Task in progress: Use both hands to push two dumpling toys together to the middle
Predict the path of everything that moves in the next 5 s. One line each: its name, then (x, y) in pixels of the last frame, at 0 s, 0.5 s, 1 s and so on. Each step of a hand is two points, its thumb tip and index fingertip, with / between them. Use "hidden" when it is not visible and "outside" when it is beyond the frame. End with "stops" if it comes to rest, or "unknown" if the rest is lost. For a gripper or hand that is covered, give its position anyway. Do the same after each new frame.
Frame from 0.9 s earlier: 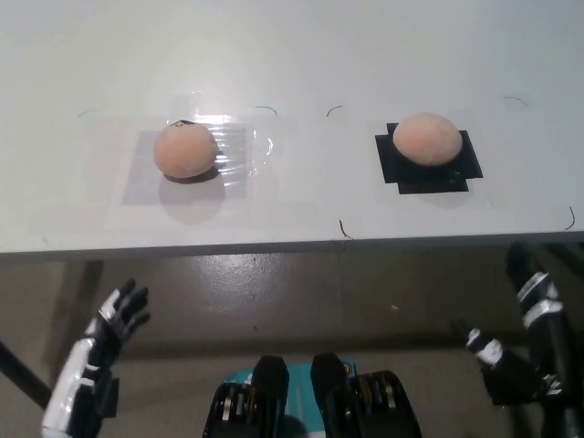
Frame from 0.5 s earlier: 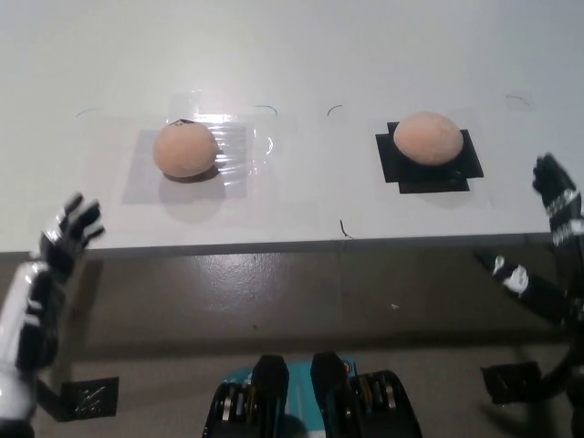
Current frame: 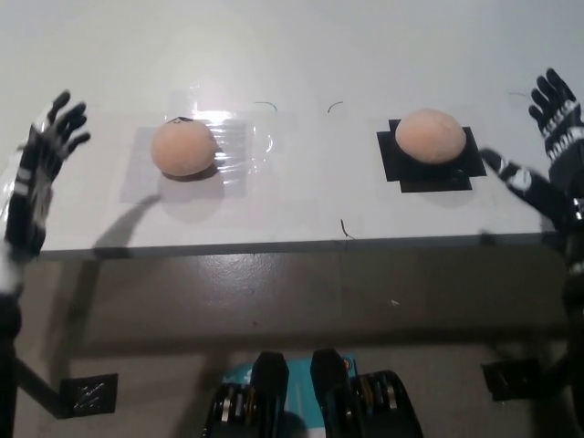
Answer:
peach plush dumpling toy: (184, 148) (184, 148) (188, 149) (206, 156) (231, 166) (250, 176) (273, 195) (283, 202) (280, 203) stops
peach plush dumpling toy: (430, 136) (430, 136) (430, 136) (430, 136) (417, 136) (369, 147) (336, 168) (330, 176) (338, 177) (344, 171) (345, 170)
left hand: (38, 137)/(67, 92) (79, 66)/(101, 50) (127, 76)/(135, 75) (174, 104)/(179, 102) (218, 128)/(221, 123) (245, 135)/(246, 125) (277, 151)/(275, 139) (296, 160)/(291, 145) (277, 153)/(273, 138) (218, 122)/(223, 104) (180, 233)/(201, 180)
right hand: (483, 151)/(550, 69) (469, 95)/(521, 51) (456, 90)/(502, 60) (439, 104)/(484, 74) (406, 125)/(450, 95) (358, 139)/(400, 107) (322, 158)/(363, 121) (314, 167)/(353, 126) (335, 177)/(377, 141) (373, 188)/(421, 141) (413, 251)/(453, 171)

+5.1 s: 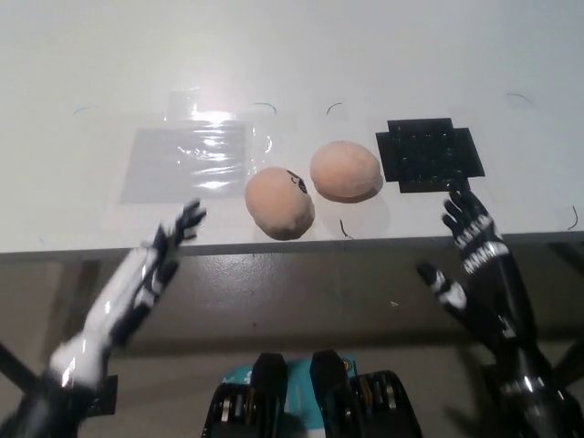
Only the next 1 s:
left hand: (173, 263)/(198, 202) (111, 370)/(150, 300) (120, 396)/(150, 336)
right hand: (421, 266)/(459, 179) (455, 375)/(502, 276) (444, 399)/(490, 311)

